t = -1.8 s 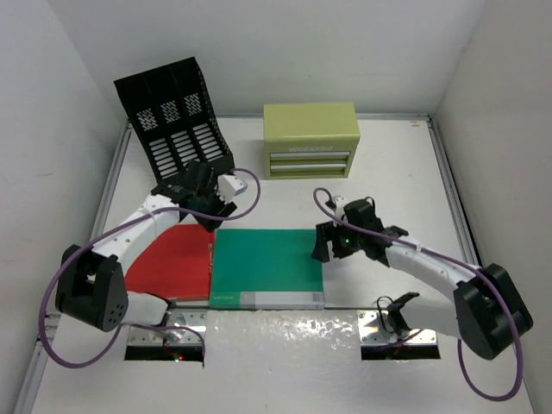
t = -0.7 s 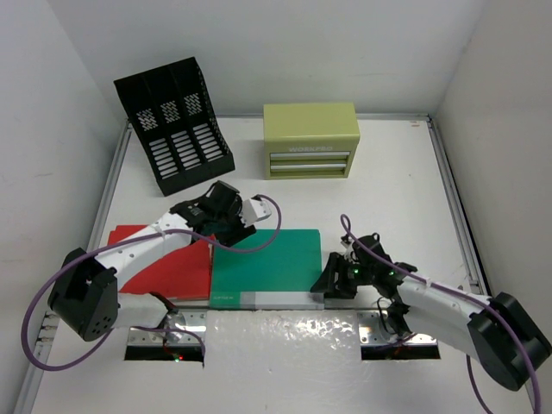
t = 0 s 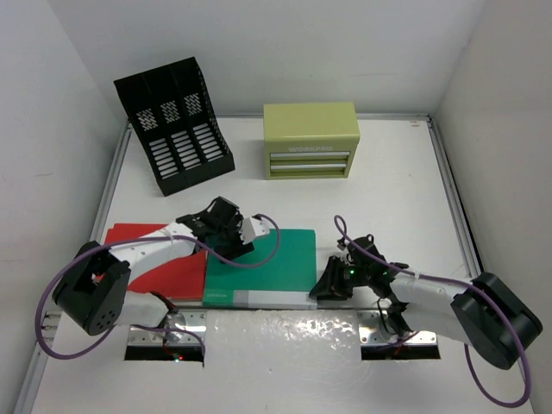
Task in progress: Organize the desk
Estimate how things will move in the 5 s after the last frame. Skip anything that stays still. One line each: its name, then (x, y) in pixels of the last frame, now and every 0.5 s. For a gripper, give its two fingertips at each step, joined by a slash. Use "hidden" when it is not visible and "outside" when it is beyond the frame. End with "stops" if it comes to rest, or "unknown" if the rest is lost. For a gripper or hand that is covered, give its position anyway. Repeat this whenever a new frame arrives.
green folder: (260, 268) (260, 268) (258, 268) (255, 267) (251, 256) (248, 247) (249, 243) (253, 235) (268, 218) (252, 154) (165, 94)
red folder: (153, 261) (153, 261) (150, 261) (148, 260) (143, 260) (139, 259) stops
robot's left gripper: (231, 240)/(236, 256) (233, 237)/(238, 253) (233, 240)/(238, 256) (233, 241)/(238, 256) (244, 217)/(248, 253) (254, 259)/(249, 294) (247, 250)/(249, 282) (251, 257)/(252, 263) (261, 231)/(263, 237) (235, 177)/(241, 182) (163, 90)/(173, 91)
robot's right gripper: (310, 294)/(315, 297) (311, 294)/(316, 297) (309, 294)/(312, 296) (307, 295)/(307, 295) (299, 268)/(299, 268) (298, 253)/(298, 253) (300, 253)/(300, 253) (302, 253)/(302, 254) (325, 205)/(345, 209) (345, 208)/(368, 210) (344, 206)/(368, 206)

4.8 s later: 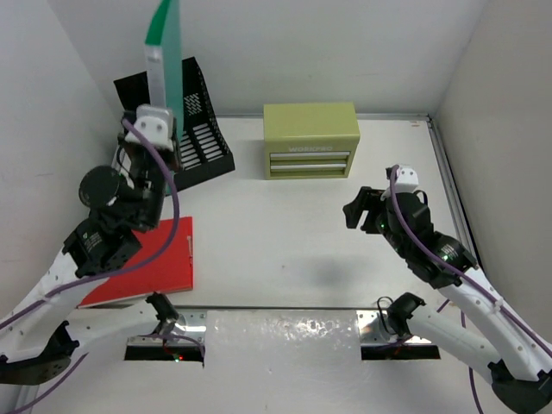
green folder: (167, 93) (159, 97) (154, 98) (143, 100) (142, 104) (147, 109) (145, 115) (146, 116) (145, 112) stops
robot's left gripper: (174, 114)/(184, 116) (141, 90)/(149, 89) (151, 94)/(159, 93) (137, 96)/(145, 95) (136, 104)/(143, 103) (146, 112)/(153, 112) (143, 125)/(149, 125) (146, 124)/(152, 123) (146, 118)/(152, 117) stops
robot's right gripper: (345, 207)/(369, 208) (339, 212)/(361, 210) (340, 212)/(363, 210) (340, 211)/(363, 209) (337, 208)/(359, 205) (340, 203)/(363, 201) (345, 204)/(367, 202) (350, 205)/(372, 203) (334, 197)/(354, 193) (246, 154)/(263, 144) (216, 152)/(228, 148)

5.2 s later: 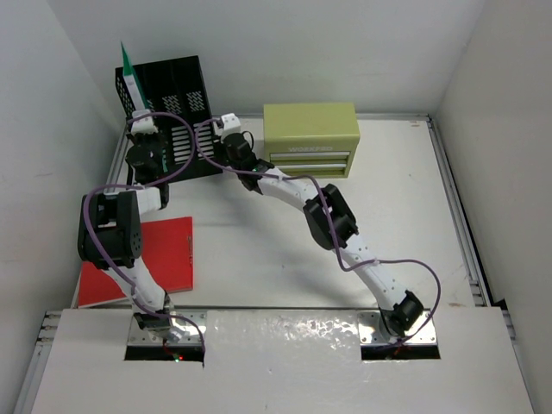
green folder: (146, 111) (144, 108) (147, 107) (154, 120) (157, 126) (156, 134) (159, 136) stops
black file rack: (171, 123) (171, 123) (180, 127) (186, 135) (183, 143) stops
robot's left gripper: (146, 118)/(152, 117) (142, 112)/(149, 111) (146, 113)/(153, 112) (159, 132)/(165, 133) (162, 135)/(168, 136) (164, 154)/(170, 154) (154, 143)/(173, 146) (154, 138)/(174, 143) (152, 166)/(171, 175) (152, 186)/(171, 196) (154, 190)/(173, 201)
robot's right gripper: (215, 150)/(225, 146) (218, 150)/(218, 150) (230, 164)/(230, 163) (231, 174)/(231, 174) (232, 179)/(232, 179) (231, 181)/(231, 181) (225, 186)/(227, 184) (228, 187)/(246, 171) (202, 236)/(217, 223) (186, 281)/(194, 277) (179, 285)/(182, 285)

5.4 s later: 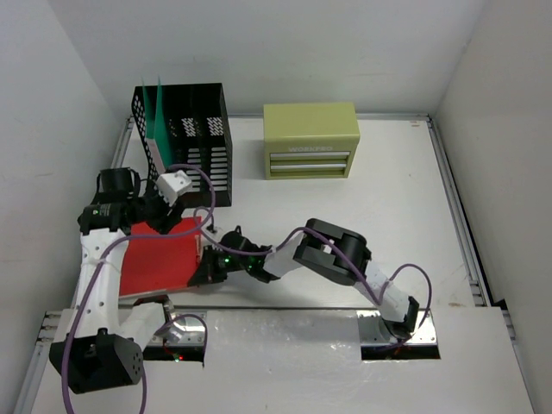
red folder: (147, 257) (158, 244) (169, 230) (173, 221) (171, 218) (171, 210) (178, 197) (176, 152) (158, 100) (158, 96) (162, 100)
robot's left gripper: (170, 205)/(181, 219) (175, 208)/(181, 228) (161, 193)/(170, 224) (162, 192)/(166, 230) (165, 206)/(170, 241) (180, 221)/(181, 226) (175, 196)/(178, 201) (168, 153)/(173, 156) (149, 101)/(155, 101) (138, 100)/(144, 100) (155, 121)/(160, 120)
robot's right gripper: (189, 282)/(189, 282) (193, 246)/(193, 246) (212, 214)/(212, 215) (218, 208)/(218, 208) (218, 200)/(218, 200) (221, 201)/(221, 201) (238, 195)/(253, 199) (273, 195)/(297, 192) (255, 197)/(284, 188) (223, 175)/(253, 163) (222, 171)/(235, 164)

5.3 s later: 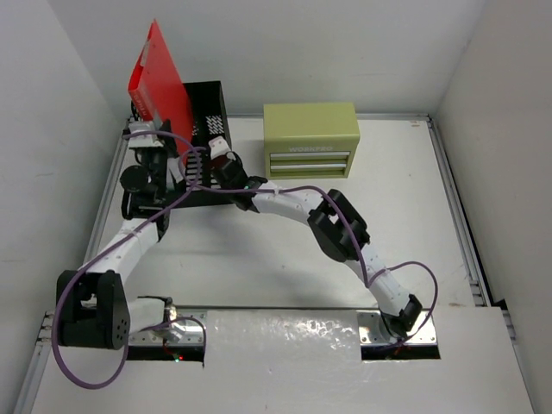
green folder: (159, 135) (160, 138) (162, 140) hidden hidden hidden (171, 142) stops
red folder: (164, 102) (174, 97) (171, 95) (169, 98) (172, 106) (179, 104) (185, 102) (180, 101) (177, 104) (179, 109) (184, 108)
black file rack: (184, 145) (187, 147) (191, 149) stops
robot's left gripper: (164, 118)/(169, 118) (173, 115)/(179, 115) (162, 111)/(167, 111) (158, 120)/(163, 119) (170, 121)/(175, 121) (176, 119)/(181, 120) (187, 119)/(192, 120) (173, 119)/(178, 119) (174, 123)/(179, 123) (175, 129)/(180, 128) (185, 127)/(190, 127)
robot's right gripper: (227, 175)/(236, 171) (228, 176)/(229, 176) (239, 179)/(239, 179) (237, 182)/(238, 182) stops

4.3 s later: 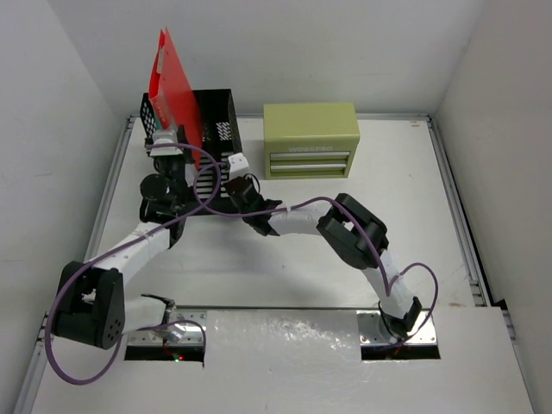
red folder: (178, 107) (181, 110) (186, 112) (188, 125) (191, 132) (190, 139) (189, 142) (188, 142) (186, 139) (183, 135) (187, 134)
robot's left gripper: (176, 126)/(181, 125) (179, 129)/(184, 130) (186, 127)/(191, 128) (176, 131)/(193, 131) (174, 148)/(194, 149) (170, 143)/(192, 143) (164, 120)/(190, 120) (176, 117)/(180, 117) (170, 117)/(172, 117) (164, 112)/(166, 112) (172, 115)/(175, 114)

